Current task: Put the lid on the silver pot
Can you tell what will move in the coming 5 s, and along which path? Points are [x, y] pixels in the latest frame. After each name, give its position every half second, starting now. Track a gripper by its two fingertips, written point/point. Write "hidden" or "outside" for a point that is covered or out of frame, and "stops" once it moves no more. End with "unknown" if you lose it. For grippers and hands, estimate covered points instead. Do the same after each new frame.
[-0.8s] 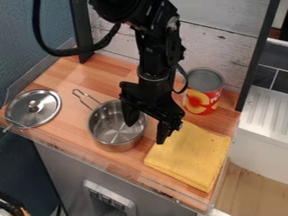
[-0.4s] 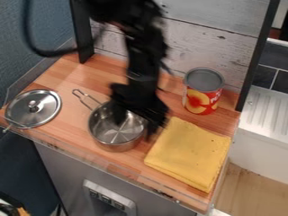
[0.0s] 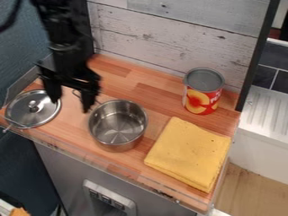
silver lid with knob: [33, 108] [33, 108] [32, 108] [32, 106] [35, 106] [61, 96] [94, 98] [116, 112] [122, 118] [121, 125] [122, 126]
black robot gripper: [54, 102]/[86, 112] [13, 100]/[45, 107] [9, 111]/[39, 115] [25, 110]/[34, 111] [26, 110]/[35, 111] [52, 100]/[61, 102] [84, 102]/[93, 105] [106, 115]/[116, 120] [112, 121]/[122, 125] [108, 124]/[124, 132] [98, 113]/[127, 124]

